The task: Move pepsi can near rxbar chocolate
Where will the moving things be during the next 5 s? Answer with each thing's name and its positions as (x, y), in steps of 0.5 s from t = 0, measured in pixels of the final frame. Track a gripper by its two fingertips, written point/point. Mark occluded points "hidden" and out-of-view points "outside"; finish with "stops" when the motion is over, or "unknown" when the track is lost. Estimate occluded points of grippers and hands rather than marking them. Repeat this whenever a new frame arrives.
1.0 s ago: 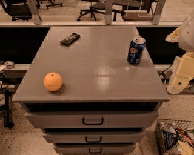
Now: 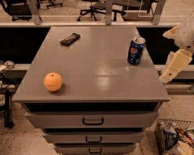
blue Pepsi can: (136, 51) (136, 51) (136, 51) (136, 51) (136, 51) (135, 51) (135, 45) (133, 45) (130, 46) (112, 47) (95, 44)
robot gripper with cream fingers: (163, 80)/(164, 35) (155, 72)/(162, 33) (148, 67)/(158, 35) (139, 65)/(150, 38) (132, 62)/(141, 41) (128, 55)/(137, 44) (129, 49)/(138, 38) (127, 49)/(136, 38) (124, 50)/(133, 39) (106, 50)/(114, 39) (89, 48)/(96, 37)

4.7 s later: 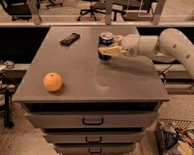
blue Pepsi can: (105, 46) (90, 43) (82, 39) (80, 34) (79, 31) stops
robot gripper with cream fingers: (99, 50)/(107, 39) (83, 47)/(91, 36) (76, 42)/(83, 32) (74, 37)/(80, 28) (73, 35)/(80, 25) (73, 35)/(79, 26) (72, 36)/(80, 25) (73, 41)/(86, 20) (79, 38)/(92, 13) (90, 32)/(103, 6) (108, 26)/(122, 0)

